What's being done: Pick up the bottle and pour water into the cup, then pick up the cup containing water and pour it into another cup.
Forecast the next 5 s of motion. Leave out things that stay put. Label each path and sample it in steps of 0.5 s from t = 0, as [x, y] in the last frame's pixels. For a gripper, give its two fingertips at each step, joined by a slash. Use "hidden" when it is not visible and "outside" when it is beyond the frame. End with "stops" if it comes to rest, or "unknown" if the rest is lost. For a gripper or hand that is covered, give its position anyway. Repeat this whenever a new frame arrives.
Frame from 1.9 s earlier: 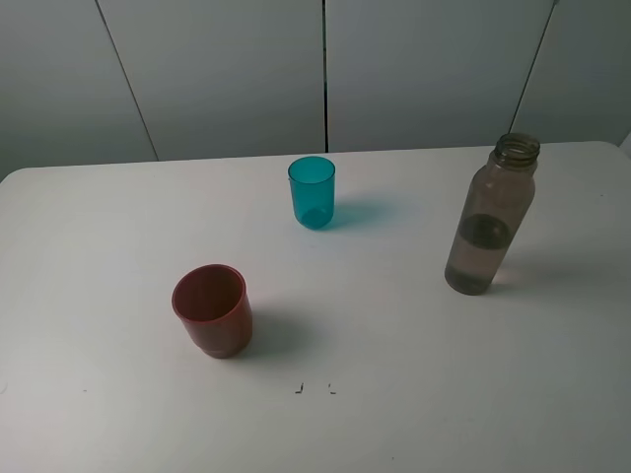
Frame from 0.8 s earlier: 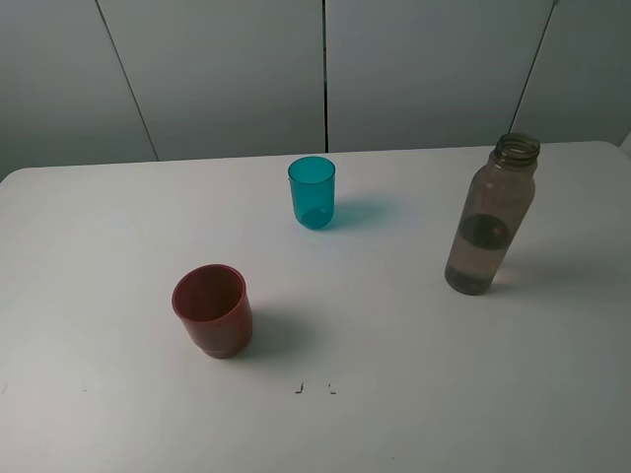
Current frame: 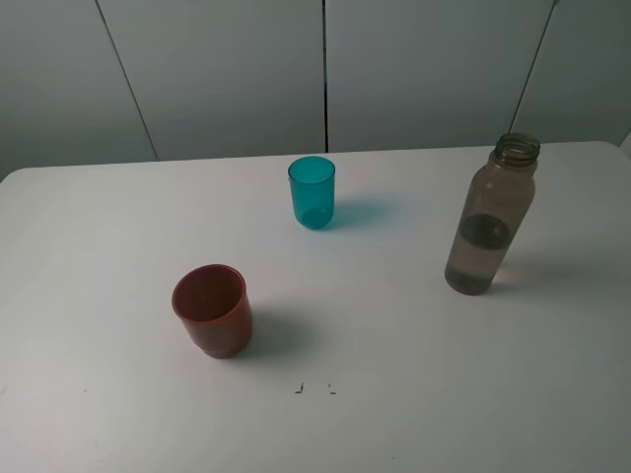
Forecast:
black robot gripper: outside outside outside [507, 277]/[594, 249] [499, 280]/[584, 254] [480, 276]/[561, 253] [461, 268]/[537, 249] [453, 256]/[525, 237] [442, 241]/[512, 224] [431, 234]/[498, 216] [435, 230]/[495, 215]

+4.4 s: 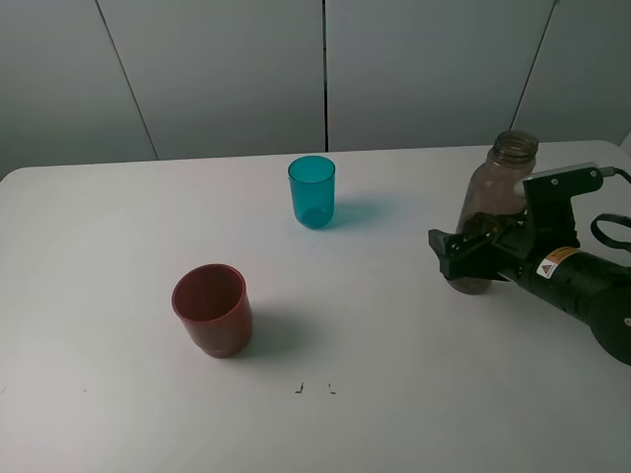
smoky transparent bottle: [491, 213] [488, 212] [485, 210] [486, 193] [491, 154] [445, 85] [408, 85] [377, 83] [368, 99] [365, 111] [365, 120]
black robot gripper: [430, 235]/[499, 217] [434, 231]/[496, 216] [438, 228]/[492, 214] [440, 211]/[492, 199] [442, 176]/[496, 165] [404, 109]/[454, 94] [377, 114]/[421, 92] [356, 113]/[388, 82] [353, 128]/[379, 93] [356, 139]/[375, 100] [361, 149]/[374, 107]

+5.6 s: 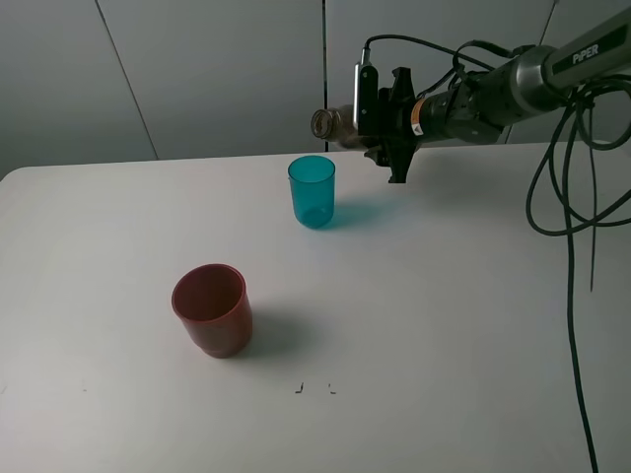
smoky transparent bottle: [366, 125] [365, 121] [364, 118] [364, 119] [365, 119] [362, 114] [357, 113] [354, 113] stops
black robot gripper: [365, 155]/[373, 111] [368, 148]/[370, 105] [370, 144]/[367, 102] [372, 145]/[367, 102] [373, 146]/[366, 102] [371, 140]/[362, 98] [369, 139]/[356, 98] [367, 139]/[352, 98] [369, 137]/[351, 97] [370, 135]/[350, 96] [372, 132]/[349, 93]

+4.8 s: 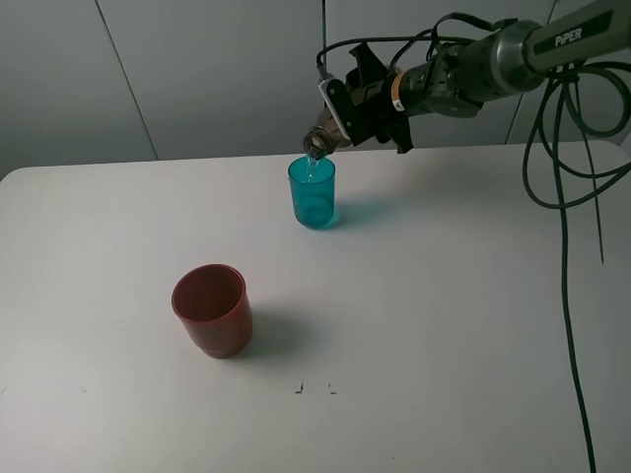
smoky transparent bottle: [355, 108] [354, 107] [354, 106] [354, 105] [354, 104] [353, 104] [351, 103] [357, 83] [378, 55] [428, 72] [459, 87]
black robot gripper: [372, 133]/[349, 94] [373, 131]/[348, 93] [374, 130]/[348, 93] [374, 129]/[347, 92] [375, 128]/[347, 91] [372, 128]/[348, 90] [357, 126]/[356, 84] [352, 112]/[368, 68] [359, 91]/[397, 59] [396, 102]/[443, 82] [420, 111]/[470, 99]

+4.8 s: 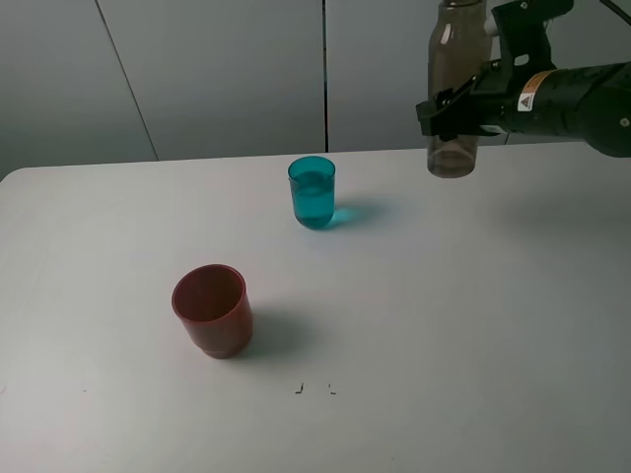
smoky transparent bottle: [457, 83] [461, 93] [464, 104] [459, 120] [459, 127] stops
black robot gripper: [418, 108]/[470, 96] [423, 116]/[470, 105] [428, 123]/[470, 114] [426, 137]/[466, 128] [420, 143]/[470, 132] [417, 159]/[473, 143] [418, 185]/[473, 164] [419, 211]/[472, 184] [395, 217]/[446, 182] [364, 221]/[411, 185] [334, 224]/[378, 189]

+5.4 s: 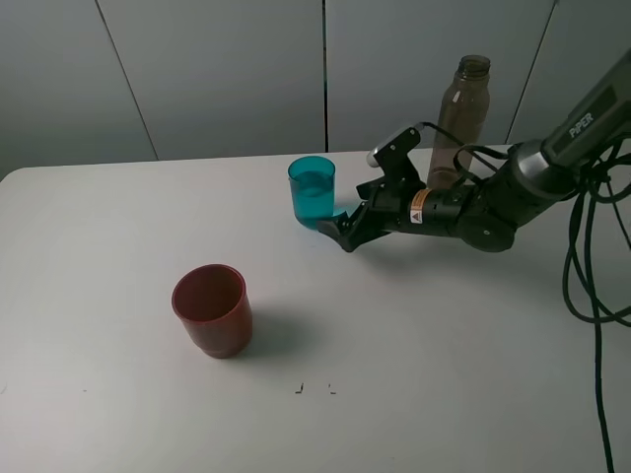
teal translucent cup: [313, 192] [313, 192] [313, 192] [313, 192] [313, 192] [312, 192] [311, 190] [309, 188] [304, 179] [299, 170] [295, 164]
black robot gripper: [317, 223]/[358, 188] [301, 216]/[343, 183] [293, 211]/[336, 181] [290, 209]/[333, 180] [284, 207]/[328, 178] [279, 205]/[322, 175] [278, 201]/[320, 172] [282, 199]/[316, 176] [274, 192]/[311, 167] [267, 185]/[305, 158] [261, 180]/[301, 151]

